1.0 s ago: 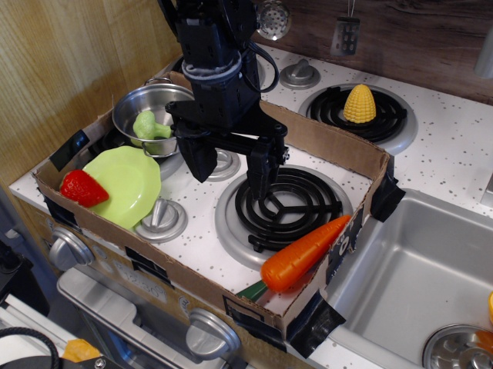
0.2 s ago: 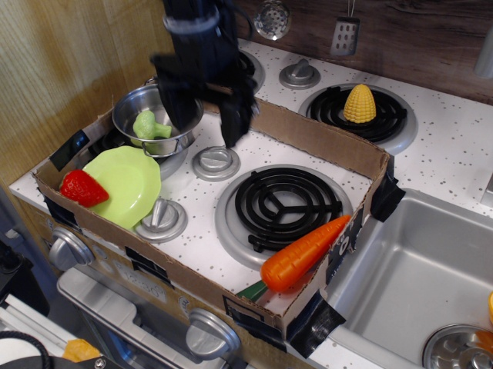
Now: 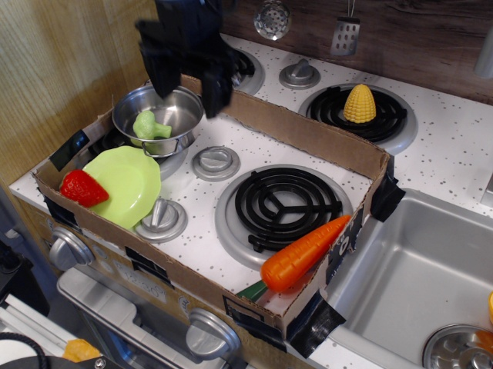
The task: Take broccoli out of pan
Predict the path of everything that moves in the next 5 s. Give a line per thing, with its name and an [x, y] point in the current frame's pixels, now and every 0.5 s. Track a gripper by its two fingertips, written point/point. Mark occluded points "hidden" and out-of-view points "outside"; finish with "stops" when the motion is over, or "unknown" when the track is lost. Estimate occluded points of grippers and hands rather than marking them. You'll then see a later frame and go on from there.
green toy broccoli: [150, 127] [150, 127] [150, 127] [150, 127] [150, 127] [148, 128] [145, 127] [151, 98] [195, 74] [233, 100] [250, 155]
black robot gripper: [163, 98]/[211, 118] [145, 88]/[182, 110] [135, 83]/[164, 108] [135, 103]/[166, 128] [126, 108]/[158, 133] [129, 119]/[158, 140] [134, 125]/[155, 140] [141, 101]/[162, 115] [180, 77]/[209, 92] [212, 105]/[251, 118] [227, 159]/[269, 171]

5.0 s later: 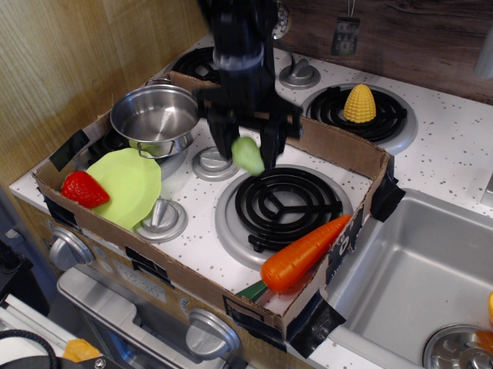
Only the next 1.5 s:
green toy broccoli: [250, 155] [250, 178] [254, 184] [254, 184]
black robot gripper: [227, 159]/[269, 171] [231, 186]/[269, 193] [233, 194]/[283, 204] [206, 151]/[261, 164]

